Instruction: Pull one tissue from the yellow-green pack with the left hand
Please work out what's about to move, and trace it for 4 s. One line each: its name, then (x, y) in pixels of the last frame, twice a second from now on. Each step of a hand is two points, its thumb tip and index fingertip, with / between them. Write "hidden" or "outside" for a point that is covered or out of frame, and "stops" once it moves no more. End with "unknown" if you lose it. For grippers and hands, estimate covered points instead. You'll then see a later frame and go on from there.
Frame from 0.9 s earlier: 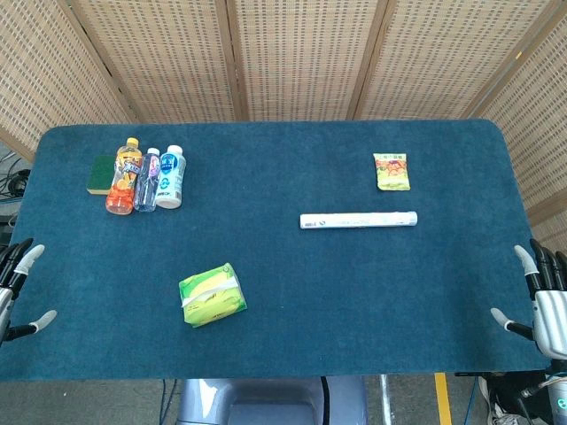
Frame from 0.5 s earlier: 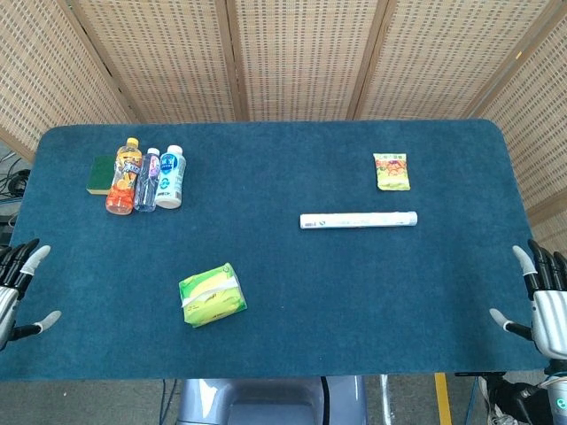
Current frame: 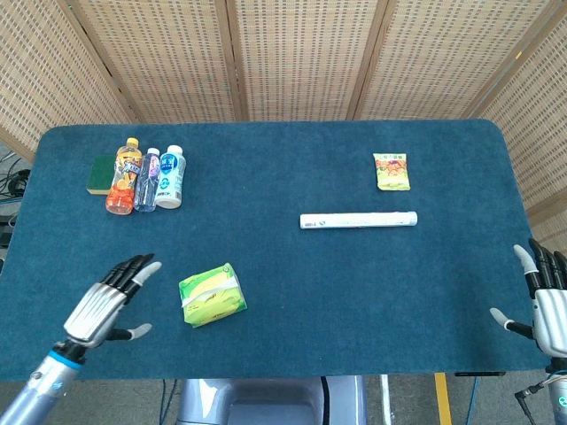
white tissue: (211, 291) (211, 291) (211, 291) (211, 290) (209, 287) (183, 245) (168, 217) (175, 228) (175, 252)
left robot hand: (151, 326)/(161, 264) (197, 313)/(209, 272) (209, 307)/(216, 274) (207, 296)/(211, 283) (206, 287)/(208, 282) (167, 232)/(167, 227) (150, 211)/(150, 206) (160, 245)/(162, 229) (159, 271)/(166, 212)

